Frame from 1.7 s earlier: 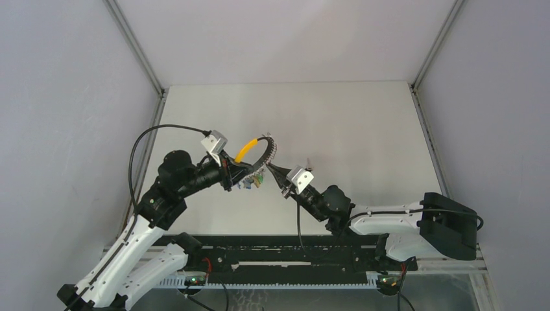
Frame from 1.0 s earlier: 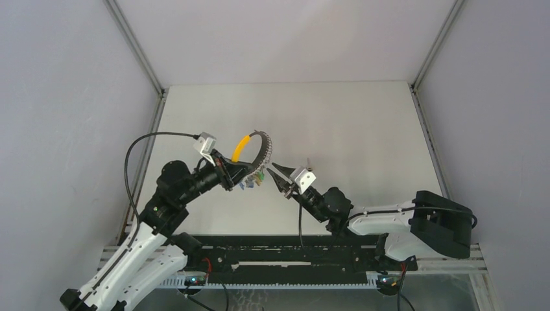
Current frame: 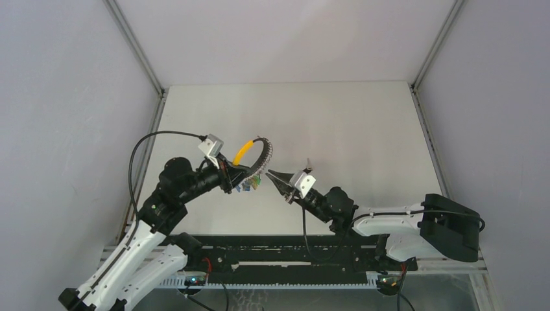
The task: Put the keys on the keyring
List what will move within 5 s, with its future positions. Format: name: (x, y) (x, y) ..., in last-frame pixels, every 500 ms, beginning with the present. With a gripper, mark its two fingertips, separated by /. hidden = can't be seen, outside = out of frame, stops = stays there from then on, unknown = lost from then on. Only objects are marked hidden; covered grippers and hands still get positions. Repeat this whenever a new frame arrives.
robot's right gripper: (267, 171)/(268, 169) (266, 169)/(266, 168) (267, 168)/(268, 166) (267, 167)/(268, 166) (268, 168)/(268, 168) (270, 165)/(270, 164) (271, 163)/(271, 162) (270, 160)/(271, 160) (272, 164)/(272, 164) (270, 167)/(270, 166) (269, 171)/(270, 169)

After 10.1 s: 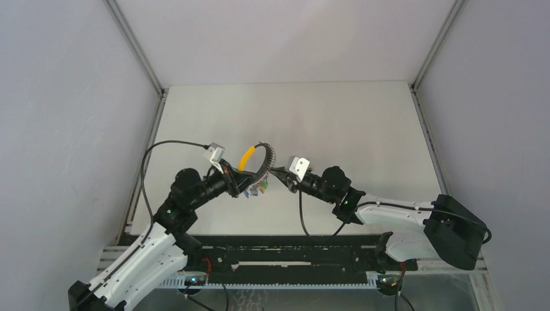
large keyring with yellow handle and tagged keys: (258, 168) (256, 172) (254, 178) (257, 180) (270, 182) (271, 184) stops
robot's left gripper: (257, 175)/(257, 175) (256, 177)/(257, 177) (250, 179)/(257, 178) (239, 184)/(250, 180) (236, 182)/(248, 181) (250, 180)/(260, 186) (262, 180)/(268, 189) (270, 179)/(272, 183) (271, 181)/(272, 184) stops
robot's right gripper: (268, 170)/(269, 169) (268, 175)/(268, 174) (266, 178)/(267, 178) (268, 177)/(268, 177) (269, 176)/(269, 175) (271, 177)/(271, 176) (271, 179)/(271, 178) stops

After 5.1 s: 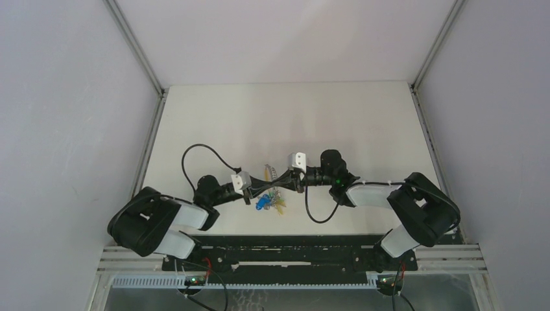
robot's right gripper: (273, 181)/(273, 181) (281, 180)/(282, 173) (279, 182)/(279, 177) (277, 186)/(277, 177) (274, 186)/(274, 176) (276, 181)/(277, 175) (278, 175)/(279, 168) (273, 188)/(272, 181) (270, 191)/(269, 186) (270, 189)/(270, 189) (274, 182)/(274, 182)

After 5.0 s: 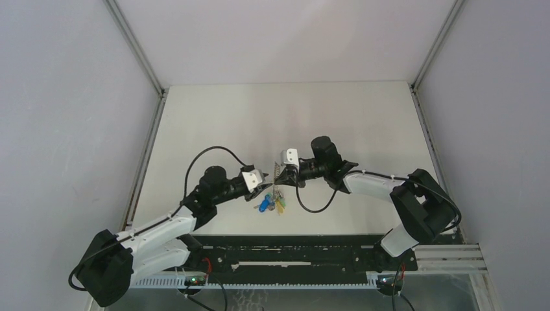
large keyring with yellow handle and tagged keys: (275, 186) (273, 186) (271, 186) (271, 187) (272, 188) (272, 189) (271, 190) (270, 192) (269, 197) stops
robot's left gripper: (269, 176)/(272, 183) (270, 179)/(273, 185) (271, 181)/(273, 186) (271, 183)/(273, 187) (272, 184)/(273, 187) (273, 187)/(273, 189) (273, 187)/(273, 189) stops
robot's right gripper: (274, 182)/(274, 182) (274, 182)/(274, 182) (274, 181)/(274, 181) (274, 183)/(274, 182) (274, 185)/(274, 185) (273, 186)/(273, 186) (273, 188)/(273, 188) (274, 189)/(274, 186) (277, 186)/(275, 176) (281, 187)/(280, 177) (290, 174)/(295, 166)

